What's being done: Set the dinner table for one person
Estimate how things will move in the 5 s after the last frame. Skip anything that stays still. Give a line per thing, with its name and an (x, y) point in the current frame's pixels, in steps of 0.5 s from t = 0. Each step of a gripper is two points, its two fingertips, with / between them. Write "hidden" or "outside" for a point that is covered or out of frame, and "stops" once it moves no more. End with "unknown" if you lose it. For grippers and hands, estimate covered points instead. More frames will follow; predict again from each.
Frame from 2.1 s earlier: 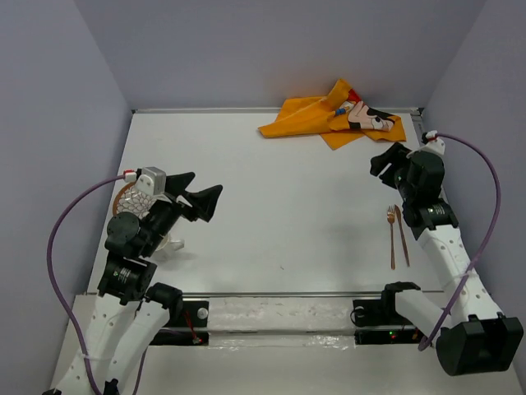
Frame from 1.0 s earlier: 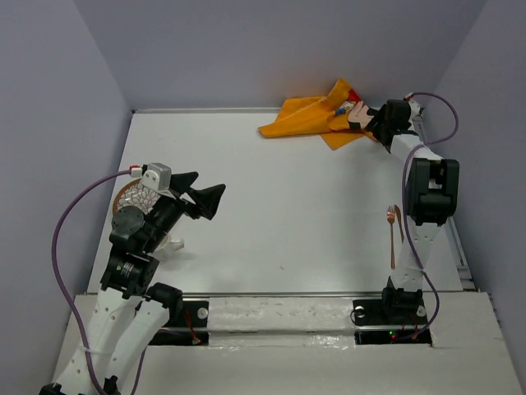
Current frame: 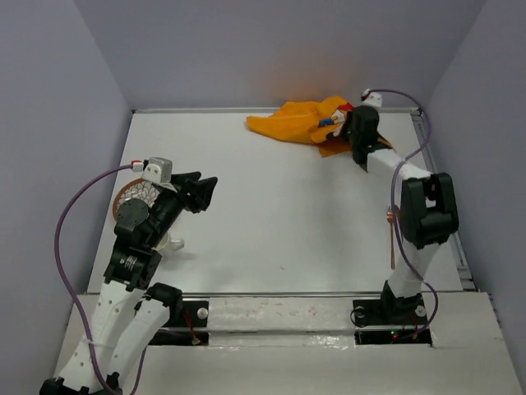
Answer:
orange Mickey Mouse placemat: (317, 125) (289, 200) (289, 200) (289, 200) (289, 200) (290, 200) (291, 199) (284, 192) (284, 184) stops
robot's left gripper: (200, 173)/(216, 177) (200, 172)/(213, 172) (269, 188)/(281, 190) (295, 186)/(308, 192) (295, 186)/(300, 189) (282, 179)/(282, 179) (239, 187)/(239, 187) (225, 198)/(225, 198) stops
robot's right gripper: (342, 126)/(342, 126) (278, 211)/(298, 205) (331, 203)/(333, 203) (340, 212)/(347, 215) (338, 214)/(346, 217) (335, 221)/(351, 227) (339, 219)/(352, 224) (347, 184)/(347, 184) (356, 203)/(369, 212) (356, 215)/(363, 222) (356, 215)/(356, 215)

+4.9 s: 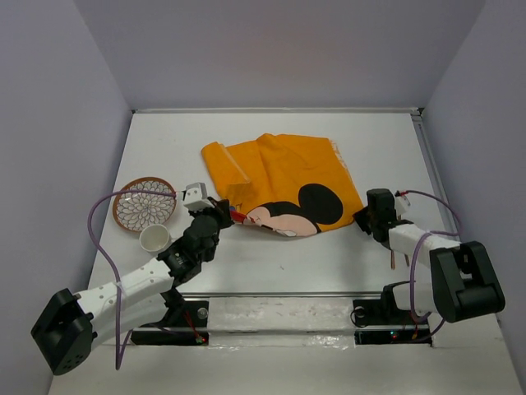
orange Mickey Mouse placemat: (284, 184) (291, 178) (319, 169) (294, 181) (278, 97) (273, 161) (275, 175) (276, 185) stops
robot's left gripper: (225, 199)/(225, 199) (222, 181)/(222, 181) (175, 118)/(175, 118) (187, 102)/(187, 102) (179, 66)/(179, 66) (203, 189)/(203, 189) (205, 204)/(205, 204) (189, 205)/(208, 195) (168, 158)/(192, 151) (141, 162)/(172, 157) (145, 165)/(177, 160)
robot's right gripper: (355, 215)/(355, 215) (370, 192)/(370, 192) (437, 114)/(437, 114) (387, 99)/(387, 99) (382, 73)/(382, 73) (355, 190)/(355, 190) (354, 216)/(354, 216) (351, 225)/(358, 230) (328, 200)/(341, 206) (211, 184)/(224, 183) (175, 195)/(187, 195)

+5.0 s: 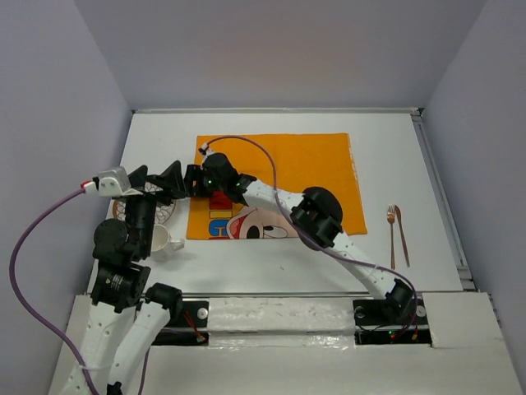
floral patterned plate: (145, 204) (145, 204) (145, 203) (148, 205) (165, 186) (225, 154) (273, 175) (274, 179) stops
robot's left gripper: (145, 165)/(177, 160) (143, 166)/(175, 162) (142, 166)/(173, 162) (142, 167)/(173, 163) (141, 167)/(173, 163) (141, 167)/(173, 164) (142, 168)/(173, 164) (142, 168)/(174, 164) (142, 168)/(174, 164) (141, 168)/(173, 165) (131, 171)/(162, 164)
robot's right gripper: (175, 195)/(187, 195) (171, 201)/(178, 202) (172, 202)/(172, 202) (175, 204)/(175, 204) (182, 184)/(183, 184) (260, 155)/(260, 155) (297, 179)/(297, 179) (298, 182)/(298, 182) (293, 179)/(302, 187) (302, 166)/(318, 172) (211, 206)/(227, 195)

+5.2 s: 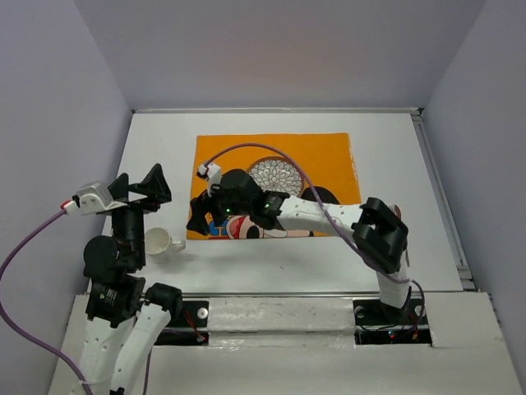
white mug: (162, 245) (159, 245) (164, 241) (221, 188) (315, 128) (335, 139) stops
robot's left gripper: (125, 173)/(157, 164) (116, 177)/(147, 166) (118, 176)/(150, 166) (122, 175)/(153, 166) (137, 173)/(169, 169) (142, 172)/(173, 170) (143, 172)/(175, 170) (144, 176)/(174, 178) (141, 181)/(170, 185) (134, 186)/(162, 191) (134, 186)/(162, 192)
robot's right gripper: (188, 224)/(202, 209) (174, 254)/(182, 236) (177, 249)/(178, 248) (205, 217)/(207, 214) (337, 139)/(341, 140) (334, 150)/(337, 150) (330, 144)/(348, 146) (394, 192)/(402, 198) (387, 214)/(396, 221) (389, 230)/(397, 236) (389, 232)/(390, 232)

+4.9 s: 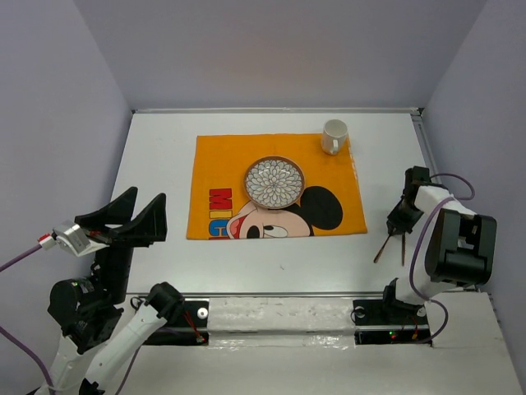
copper fork: (390, 235) (381, 222) (355, 205) (282, 184) (229, 179) (225, 187) stops
copper knife: (404, 235) (406, 240) (408, 244) hidden (397, 242) stops
robot's left gripper: (134, 186)/(162, 192) (136, 185)/(164, 191) (140, 183)/(169, 187) (145, 178)/(175, 180) (150, 175)/(181, 177) (150, 175)/(181, 176) (150, 175)/(181, 176) (150, 175)/(181, 177) (147, 177)/(178, 179) (146, 180)/(176, 184) (142, 184)/(170, 191)
robot's right gripper: (390, 232)/(391, 233) (379, 230)/(379, 230) (371, 194)/(371, 194) (267, 165)/(267, 165) (229, 173)/(229, 173) (226, 181)/(226, 181) (226, 187)/(226, 187) (217, 184)/(228, 185) (291, 161)/(302, 165) (392, 209)/(405, 219) (387, 211)/(410, 220)

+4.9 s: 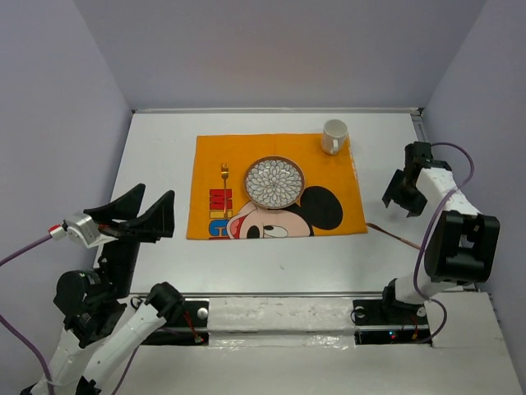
copper knife: (398, 238) (398, 238) (398, 238) (398, 238) (400, 237) (406, 235) (410, 236) (409, 236) (398, 221) (395, 220) (394, 214)
robot's right gripper: (389, 207)/(408, 216) (377, 222)/(397, 229) (376, 230)/(389, 234) (377, 232)/(388, 236) (378, 219)/(386, 221) (383, 204)/(398, 211) (396, 223)/(418, 234) (402, 236)/(403, 237) (394, 222)/(399, 225) (391, 220)/(395, 223) (394, 216)/(394, 216)

